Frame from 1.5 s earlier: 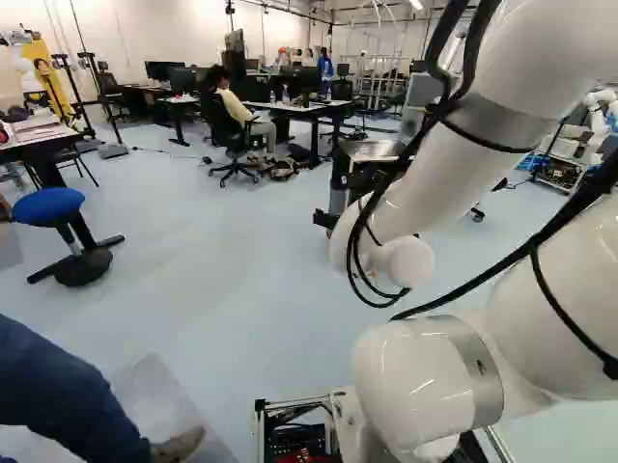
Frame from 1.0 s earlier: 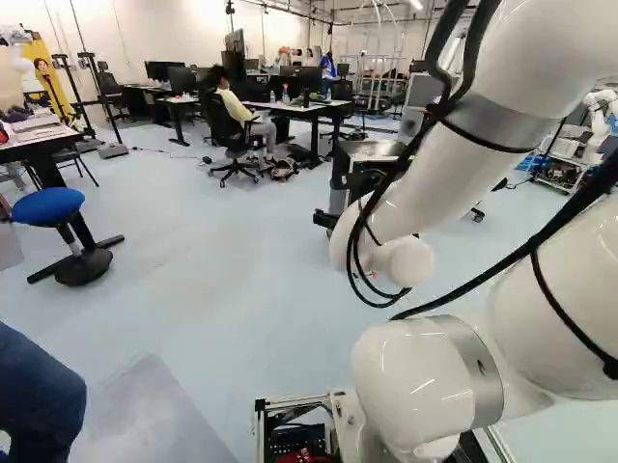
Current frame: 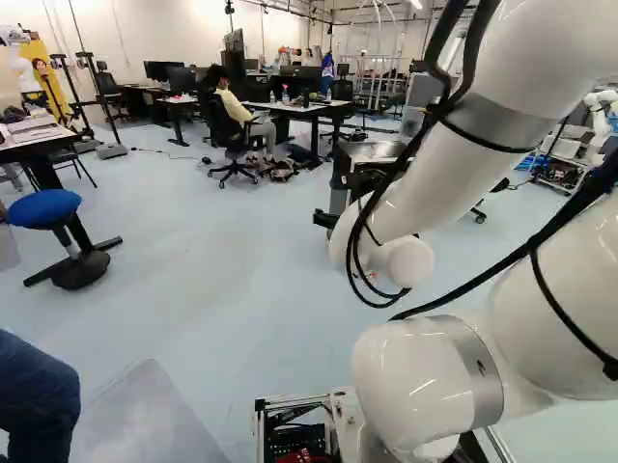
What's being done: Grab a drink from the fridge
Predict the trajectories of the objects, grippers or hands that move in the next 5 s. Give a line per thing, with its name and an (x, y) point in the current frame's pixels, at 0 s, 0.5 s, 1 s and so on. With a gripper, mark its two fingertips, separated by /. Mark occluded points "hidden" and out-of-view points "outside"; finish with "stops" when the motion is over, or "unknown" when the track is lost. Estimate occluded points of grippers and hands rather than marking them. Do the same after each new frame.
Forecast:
black mini fridge door: (380, 220) (379, 223) (379, 226) (376, 231) (373, 234) (370, 238) (367, 243) (364, 247) stops

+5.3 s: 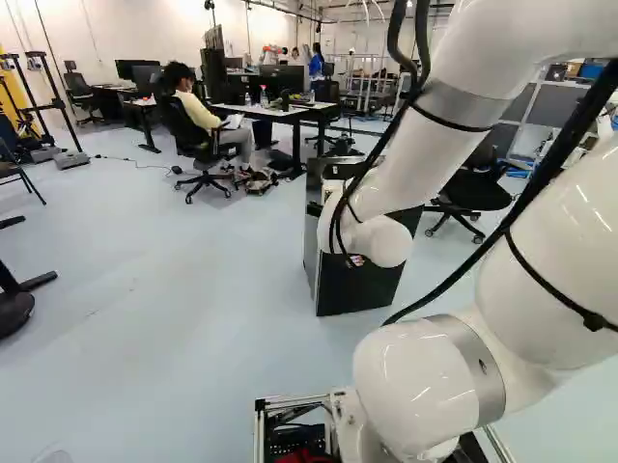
robot's right gripper: (314, 204)/(355, 204) (312, 200)/(353, 204) (310, 199)/(351, 206) (307, 201)/(346, 210) (303, 203)/(341, 212) (305, 203)/(341, 213) (313, 201)/(347, 213) (319, 198)/(350, 212) (321, 194)/(351, 210) (325, 194)/(354, 210) (327, 194)/(356, 210)

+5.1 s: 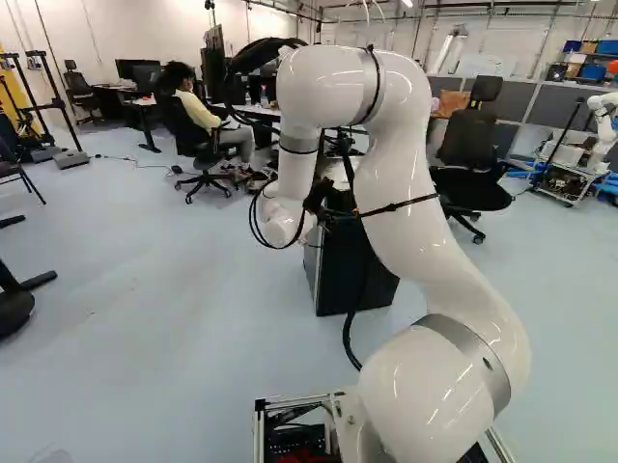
black mini fridge door: (365, 251) (366, 253) (367, 256) (370, 260) (372, 264) (375, 267) (377, 269) (377, 269) (384, 272) (393, 274) (402, 277)
robot's right gripper: (327, 194)/(356, 210) (331, 196)/(360, 213) (334, 202)/(364, 219) (337, 209)/(370, 226) (344, 217)/(378, 234) (346, 221)/(381, 240) (348, 220)/(381, 241) (354, 219)/(385, 242) (364, 220)/(394, 245) (382, 223)/(411, 252) (405, 231)/(430, 265)

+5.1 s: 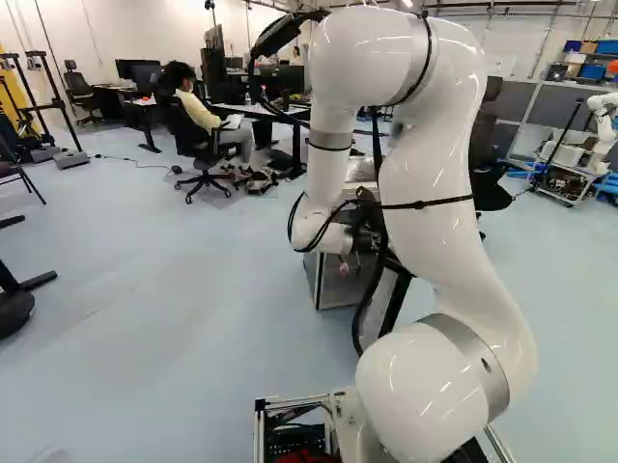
black mini fridge door: (405, 278) (421, 280) (437, 279) (450, 277) (460, 273) (466, 271) stops
robot's right gripper: (411, 233)/(434, 267) (435, 238)/(450, 275) (457, 239)/(464, 277) (477, 242)/(476, 279) (497, 245)/(487, 281) (517, 245)/(501, 279) (529, 245)/(510, 279) (522, 241)/(513, 277) (504, 226)/(516, 264) (480, 214)/(507, 248) (455, 207)/(493, 235)

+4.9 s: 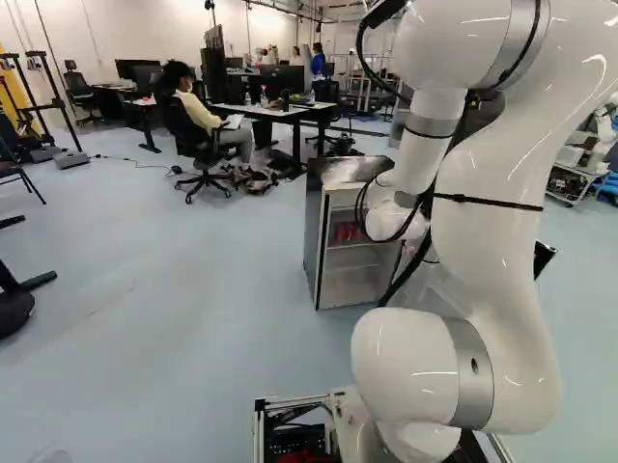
robot's right gripper: (461, 208)/(497, 238) (435, 203)/(477, 227) (410, 197)/(451, 214) (384, 199)/(423, 210) (366, 205)/(402, 211) (353, 211)/(385, 213) (341, 222)/(370, 220) (343, 228)/(371, 226) (346, 231)/(374, 230) (348, 235)/(375, 234) (347, 241)/(374, 240)

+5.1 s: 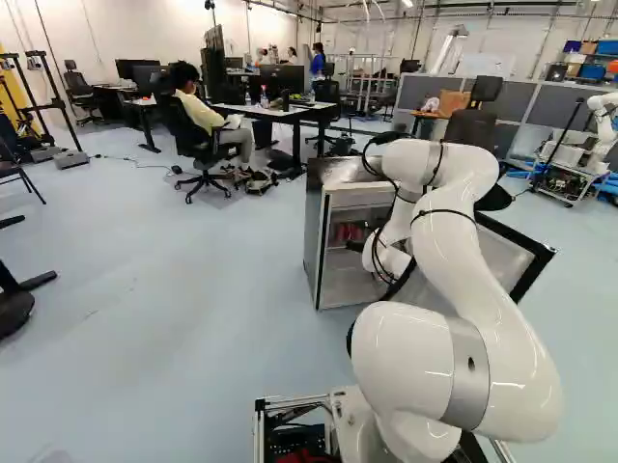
robot's right gripper: (347, 241)/(374, 240) (349, 241)/(371, 240) (351, 240)/(368, 239) (353, 240)/(365, 239) (350, 241)/(369, 240) (350, 240)/(369, 239) (351, 238)/(370, 237) (353, 234)/(371, 233) (353, 230)/(370, 229) (351, 226)/(368, 224) (350, 226)/(367, 224)

